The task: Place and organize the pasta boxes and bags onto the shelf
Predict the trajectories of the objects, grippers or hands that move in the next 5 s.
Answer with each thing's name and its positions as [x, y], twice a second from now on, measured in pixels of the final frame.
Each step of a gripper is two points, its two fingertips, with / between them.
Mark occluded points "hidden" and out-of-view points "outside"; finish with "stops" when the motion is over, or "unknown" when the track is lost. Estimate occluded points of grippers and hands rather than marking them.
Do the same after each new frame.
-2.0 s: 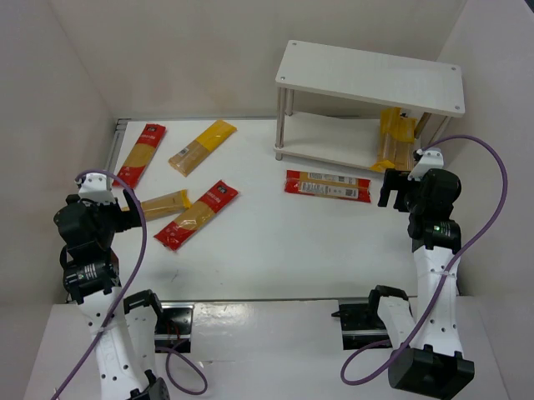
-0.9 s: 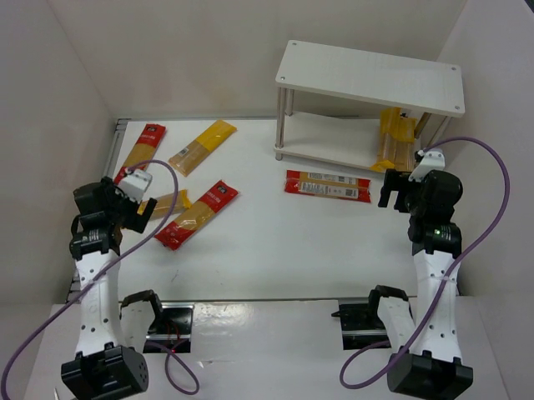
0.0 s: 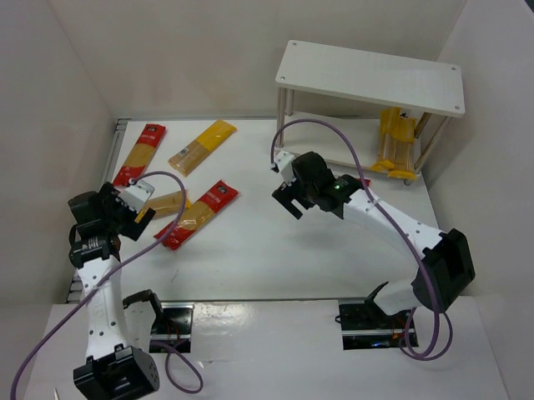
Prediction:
yellow spaghetti bag: [146, 211] [146, 211] [146, 211] [147, 204] [150, 196] [174, 187] [215, 202] [250, 218] [255, 219] [247, 209] [247, 198]
robot's left gripper: [114, 202]/[141, 219] [118, 208]/[133, 229] [126, 205]/[135, 228] [132, 203]/[133, 209] [135, 203]/[136, 205] [159, 195]/[160, 197] [210, 201]/[210, 204] [241, 221]/[241, 224] [245, 221]/[245, 223] [232, 211]/[233, 214] [232, 206]/[233, 209]
robot's right gripper: [293, 206]/[312, 183] [317, 203]/[340, 183] [336, 199]/[361, 183] [341, 198]/[366, 184] [340, 197]/[366, 182] [339, 199]/[364, 182] [325, 202]/[345, 179] [305, 209]/[317, 180] [281, 228]/[285, 197] [310, 204]/[325, 173] [309, 201]/[326, 176]

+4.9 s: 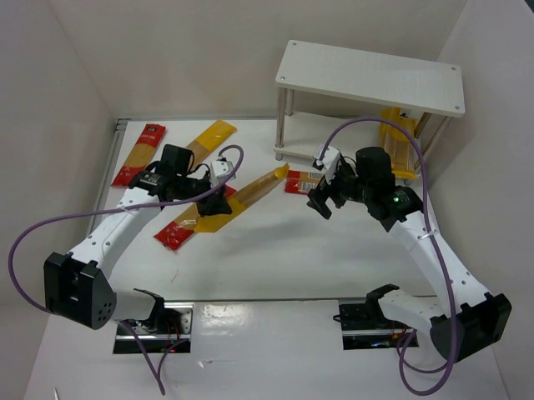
yellow spaghetti bag: [242, 200] [268, 189] [301, 154] [312, 146] [321, 139] [319, 138] [318, 138] [321, 143] stops
robot's left gripper: [231, 208]/[232, 211] [260, 198]/[261, 200] [293, 164]/[296, 165] [305, 158]/[307, 158] [314, 151]/[316, 152] [311, 148]/[313, 149] [310, 148]/[312, 149] [306, 136]/[318, 140] [300, 138]/[316, 144] [297, 150]/[310, 155] [299, 154]/[308, 158]
robot's right gripper: [308, 203]/[323, 177] [344, 185]/[372, 168] [368, 189]/[399, 178] [375, 194]/[407, 185] [376, 195]/[409, 186] [375, 197]/[407, 187] stops

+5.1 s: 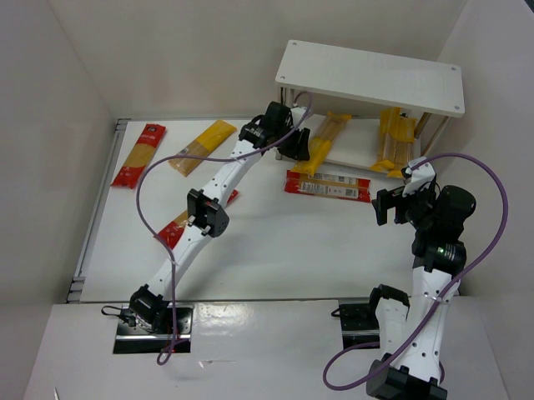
yellow spaghetti bag: [321, 144] [321, 144] [321, 144] [321, 144] [321, 144] [321, 145] [318, 142] [346, 147] [368, 152] [369, 149] [370, 145]
robot's left gripper: [300, 155]/[309, 159] [291, 160]/[303, 165] [204, 166]/[230, 172] [129, 181]/[159, 176] [120, 180]/[150, 175] stops
robot's right gripper: [373, 200]/[404, 189] [368, 201]/[398, 188] [334, 206]/[357, 188] [304, 166]/[330, 161] [307, 163]/[328, 165] [302, 164]/[319, 167] [313, 162]/[313, 162] [347, 165]/[349, 166] [371, 170]/[373, 170] [374, 169]/[375, 169] [373, 165]/[375, 165]

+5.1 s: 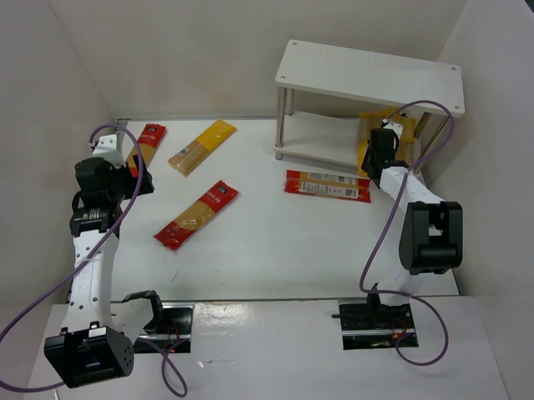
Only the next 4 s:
robot's left gripper: [119, 180]/[149, 175] [119, 180]/[150, 175] [120, 179]/[150, 175] [115, 185]/[147, 182] [120, 193]/[151, 193] [115, 199]/[147, 199] stops
robot's right gripper: [373, 164]/[375, 165] [371, 160]/[376, 161] [373, 146]/[397, 154] [375, 175]/[406, 180] [378, 188]/[409, 191] stops

